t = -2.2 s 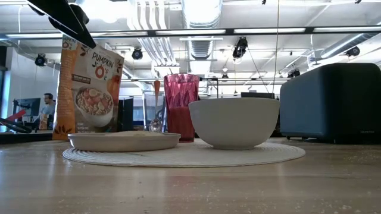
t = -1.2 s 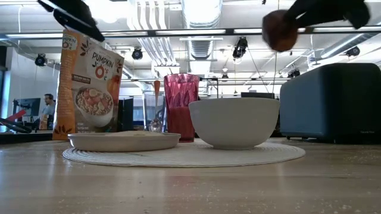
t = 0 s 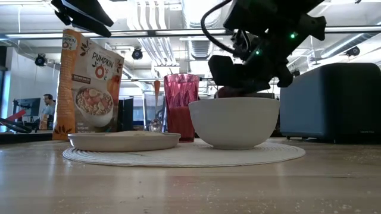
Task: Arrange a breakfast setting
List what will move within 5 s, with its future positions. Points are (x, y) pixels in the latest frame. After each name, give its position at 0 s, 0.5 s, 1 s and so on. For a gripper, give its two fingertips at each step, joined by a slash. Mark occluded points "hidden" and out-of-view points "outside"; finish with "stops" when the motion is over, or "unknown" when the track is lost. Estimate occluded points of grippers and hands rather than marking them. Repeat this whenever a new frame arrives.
red apple: (232, 102) hidden hidden (208, 124) (208, 125) stops
white bowl: (234, 122) (234, 122) (234, 122) (236, 117) (239, 118) (242, 122) stops
robot's left gripper: (110, 35)/(112, 25) (110, 34)/(113, 24) (110, 35)/(112, 26) (109, 36)/(111, 27) (109, 36)/(111, 27) (109, 36)/(111, 27) (112, 31)/(114, 20) (115, 26)/(118, 13) (120, 21)/(124, 5) (121, 18)/(127, 2) (122, 18)/(127, 2)
robot's right gripper: (230, 94)/(239, 94) (224, 98)/(232, 98) (219, 98)/(228, 98) (215, 113)/(223, 113) (212, 101)/(221, 102) (209, 101)/(221, 104) (205, 54)/(215, 58) (193, 21)/(195, 29) (190, 49)/(193, 53) (181, 56)/(184, 60) (173, 64)/(177, 67)

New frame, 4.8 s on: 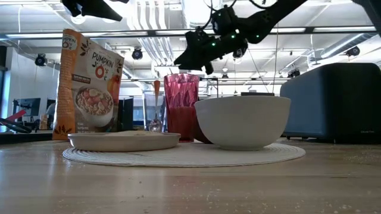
robot's left gripper: (122, 18)/(127, 2) (122, 18)/(127, 2) (130, 21)/(137, 11) (140, 37)/(146, 35) (149, 63)/(156, 64) (145, 84)/(157, 85) (146, 89)/(160, 87) (148, 88)/(163, 85) (149, 90)/(164, 87) (153, 96)/(167, 93) (157, 97)/(165, 95)
robot's right gripper: (178, 59)/(181, 63) (170, 73)/(174, 76) (181, 63)/(184, 66) (194, 66)/(197, 68) (198, 70)/(200, 72) (202, 73)/(204, 75) (202, 73)/(204, 75) (202, 73)/(204, 75) (202, 73)/(204, 75) (205, 75)/(207, 77) (205, 75)/(207, 77)

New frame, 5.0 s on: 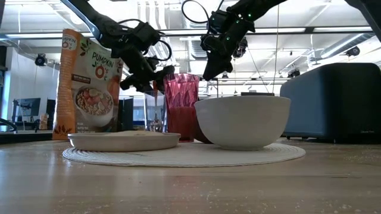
spoon with orange handle: (156, 108) (158, 108) (160, 106) (160, 95) (153, 76) (152, 57) (163, 48) (173, 39) (183, 32) (186, 31) (188, 32)
robot's left gripper: (157, 97)/(165, 95) (161, 95)/(164, 95) (165, 92)/(165, 92) (167, 82)/(167, 82) (159, 62)/(159, 62) (155, 41)/(155, 41) (170, 29)/(170, 29) (177, 26)/(177, 26) (179, 18)/(179, 18) stops
robot's right gripper: (205, 75)/(207, 77) (205, 75)/(207, 77) (205, 78)/(207, 80) (206, 78)/(208, 80) (208, 80)/(211, 82) (207, 77)/(210, 80) (187, 41)/(190, 46) (183, 35)/(187, 38) (183, 35)/(186, 37) (184, 36)/(186, 37) (186, 38)/(186, 38)

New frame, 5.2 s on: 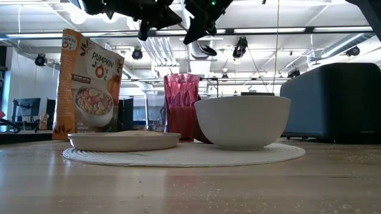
spoon with orange handle: (189, 33) (204, 50) (217, 64) hidden hidden hidden hidden hidden hidden hidden (237, 71)
robot's left gripper: (181, 20)/(181, 20) (177, 22)/(181, 18) (169, 21)/(173, 16) (160, 26)/(164, 21) (151, 36)/(154, 33) (141, 31)/(144, 27) (137, 30)/(139, 26) (136, 32)/(138, 28) (136, 32)/(138, 28) (135, 32)/(138, 28) (132, 36)/(135, 33)
robot's right gripper: (188, 41)/(188, 41) (198, 46)/(198, 46) (215, 56)/(215, 56) (230, 47)/(230, 47) (233, 76)/(235, 76) (236, 111)/(239, 111) (228, 124)/(232, 125) (230, 136)/(233, 135) (236, 140)/(236, 140) (233, 121)/(233, 121) (227, 77)/(227, 77)

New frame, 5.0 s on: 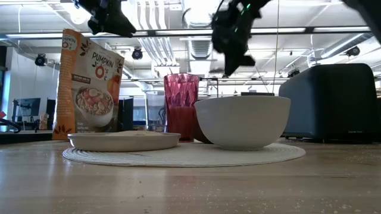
spoon with orange handle: (237, 71) (261, 64) (281, 61) (293, 65) (306, 70) (314, 79) (320, 91) (325, 103) (330, 119) (333, 137) (335, 144)
robot's left gripper: (132, 36)/(135, 33) (131, 44)/(133, 40) (129, 43)/(131, 39) (131, 23)/(132, 18) (127, 14)/(128, 9) (122, 5)/outside (120, 2)/outside (120, 3)/outside (119, 5)/outside stops
robot's right gripper: (227, 77)/(227, 77) (246, 61)/(246, 61) (267, 62)/(267, 62) (266, 59)/(267, 59) (282, 68)/(283, 68) (291, 75)/(291, 76) (284, 82)/(284, 82) (294, 96)/(295, 97) (306, 117)/(307, 117) (314, 134)/(316, 135) (313, 134)/(323, 135)

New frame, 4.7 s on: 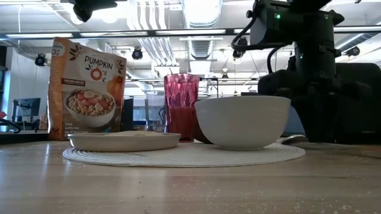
robot's left gripper: (118, 6)/(117, 0) (117, 6)/(116, 1) (116, 8)/(115, 2) (116, 8)/(115, 2) (116, 8)/(115, 3) (113, 5)/outside (107, 3)/outside (102, 1)/outside stops
robot's right gripper: (313, 138)/(319, 138) (312, 126)/(322, 127) (324, 126)/(333, 127) (322, 125)/(331, 126) (311, 108)/(319, 110) (326, 118)/(336, 120) (336, 119)/(343, 117) (346, 139)/(352, 134) (357, 151)/(362, 144) (364, 161)/(367, 154) (363, 155)/(363, 154)

